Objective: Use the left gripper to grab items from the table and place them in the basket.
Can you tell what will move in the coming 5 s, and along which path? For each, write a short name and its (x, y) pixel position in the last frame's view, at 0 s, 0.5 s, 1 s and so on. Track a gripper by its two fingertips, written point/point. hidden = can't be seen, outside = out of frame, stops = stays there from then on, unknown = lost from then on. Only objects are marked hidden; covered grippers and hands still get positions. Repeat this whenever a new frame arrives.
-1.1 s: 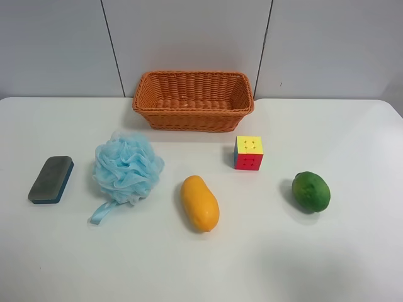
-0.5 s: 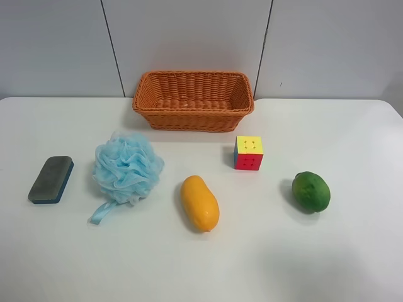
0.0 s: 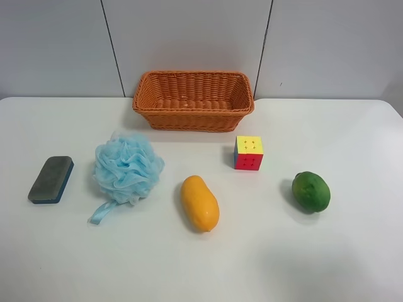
light blue bath pouf: (127, 172) (127, 172) (127, 172) (127, 172) (127, 172) (128, 172) (127, 171) (128, 135) (130, 77) (171, 57) (194, 77)
left gripper: outside outside outside outside (88, 154)/(137, 164) (100, 171)/(140, 180) (113, 177)/(133, 183) (116, 144)/(132, 149) (117, 91)/(132, 97) (160, 71)/(173, 76) (182, 91)/(198, 94)

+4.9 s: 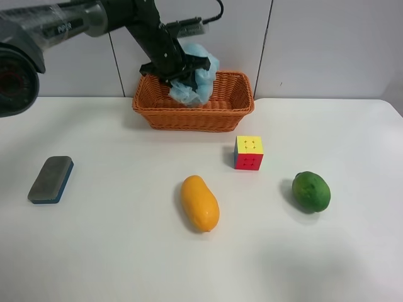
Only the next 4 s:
light blue bath pouf: (193, 75) (199, 89) (207, 90) stops
left gripper: (183, 87)/(196, 92) (172, 107)/(208, 108) (153, 79)/(194, 81) (82, 59)/(136, 65) outside outside outside outside outside

